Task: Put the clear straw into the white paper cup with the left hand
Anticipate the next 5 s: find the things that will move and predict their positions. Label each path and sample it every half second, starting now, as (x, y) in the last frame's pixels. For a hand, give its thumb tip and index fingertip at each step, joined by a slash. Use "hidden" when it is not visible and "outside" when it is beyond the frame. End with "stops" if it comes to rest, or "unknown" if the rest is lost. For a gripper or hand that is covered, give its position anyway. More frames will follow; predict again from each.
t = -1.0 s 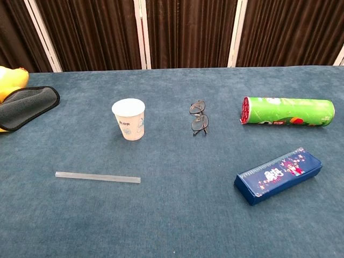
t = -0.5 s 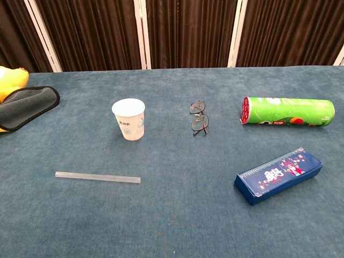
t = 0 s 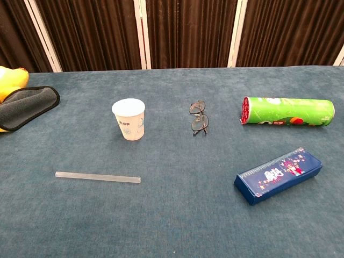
clear plastic straw: (98, 177) (98, 177) (98, 177) (98, 177) (98, 177) (98, 177) (98, 177) (97, 177) (100, 146) (116, 79) (140, 63)
left robot hand: outside (2, 155)/(35, 92) (57, 167)/(71, 139) (89, 170)/(96, 157) (95, 177)/(102, 166) (97, 182)/(103, 172) (99, 183)/(104, 175) (101, 182)/(104, 176) (104, 150)/(109, 144) (114, 83)/(117, 75) (140, 66)/(140, 60)

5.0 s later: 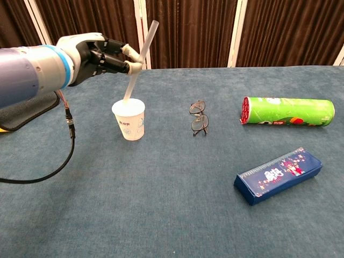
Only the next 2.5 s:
clear plastic straw: (140, 63) (148, 68) (144, 83) (143, 102) (144, 106) (144, 106)
left robot hand: (140, 66)/(140, 60) (149, 69)/(149, 64) (144, 80)/(145, 74) (133, 80)/(134, 68) (74, 112)/(90, 77) (18, 142)/(41, 91)

